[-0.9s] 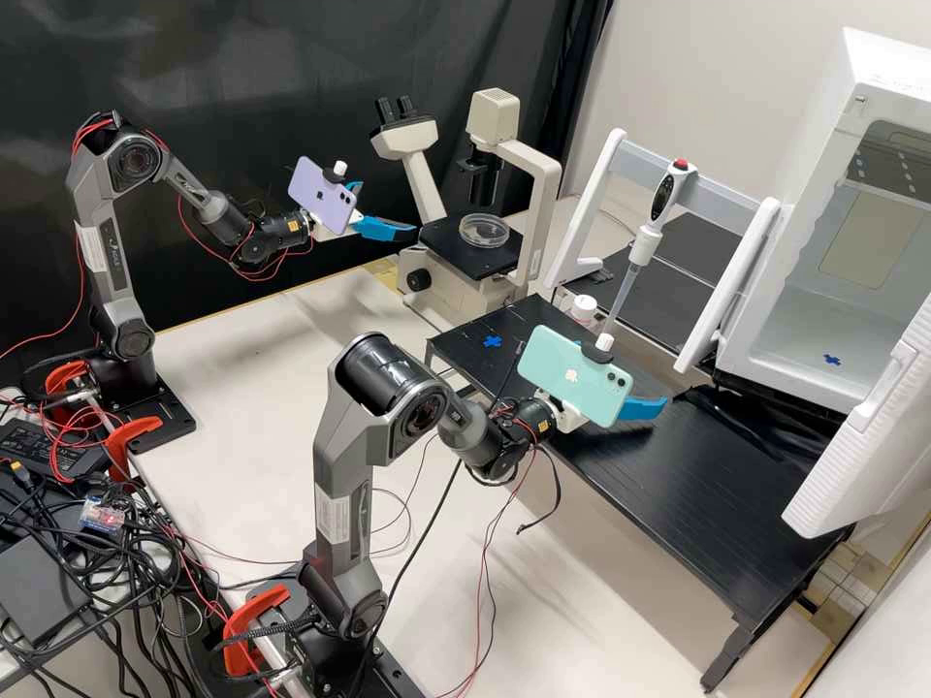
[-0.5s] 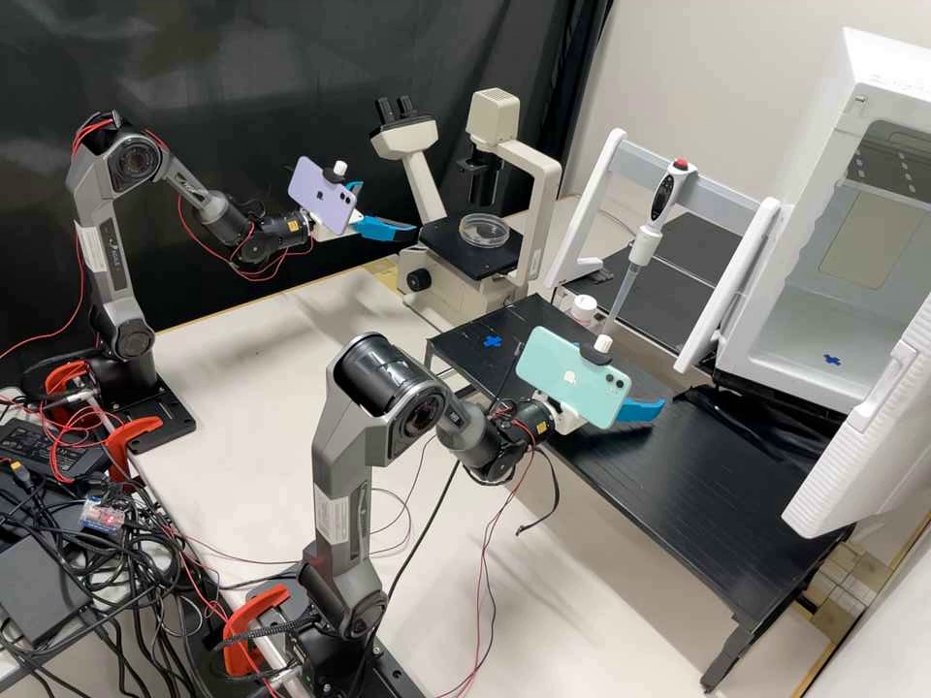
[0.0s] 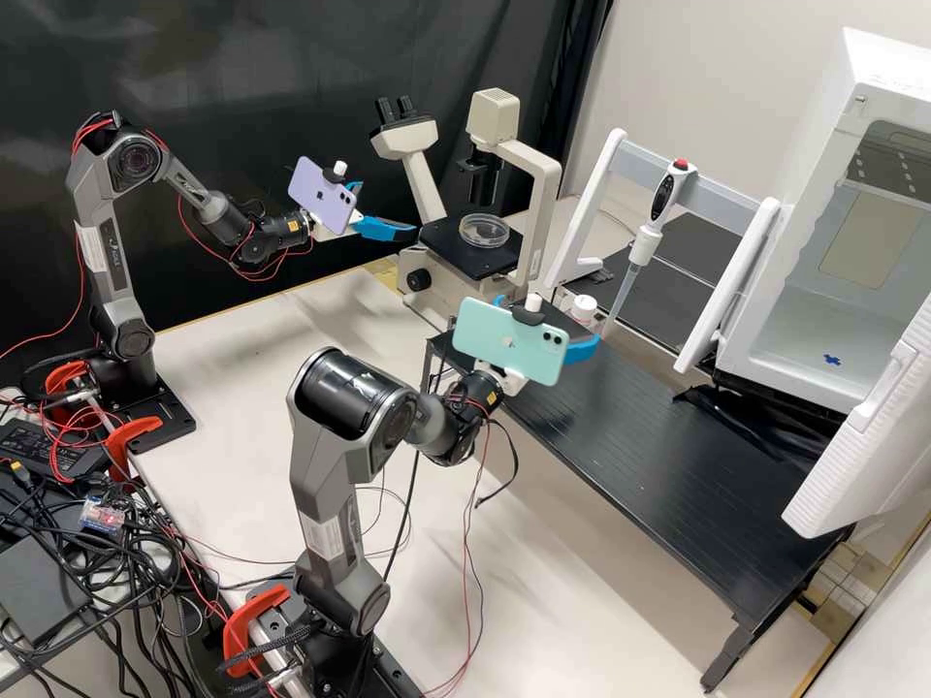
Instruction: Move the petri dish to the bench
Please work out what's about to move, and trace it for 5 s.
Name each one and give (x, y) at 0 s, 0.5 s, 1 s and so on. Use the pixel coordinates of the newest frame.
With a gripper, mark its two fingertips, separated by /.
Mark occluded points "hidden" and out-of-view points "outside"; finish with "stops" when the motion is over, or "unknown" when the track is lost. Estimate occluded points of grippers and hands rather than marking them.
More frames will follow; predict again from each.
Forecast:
robot's right gripper: (596, 340)/(504, 298) (544, 268)/(448, 245) (513, 242)/(420, 231) (506, 220)/(418, 212) (522, 223)/(440, 210) (524, 238)/(445, 223) (506, 243)/(470, 236) (502, 248)/(466, 240) (498, 250)/(462, 242) (496, 253)/(460, 245) (487, 240)/(449, 234)

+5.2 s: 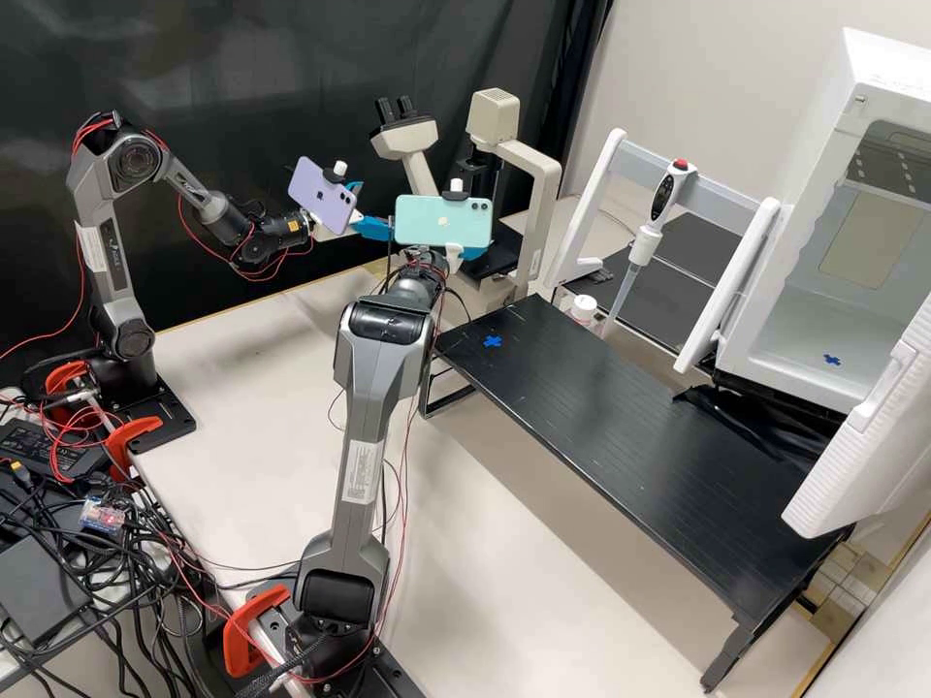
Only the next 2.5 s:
robot's right gripper: (478, 233)/(438, 229) (492, 229)/(449, 223) (525, 282)/(481, 274) (526, 318)/(482, 311) (551, 339)/(457, 324) (555, 343)/(460, 330)

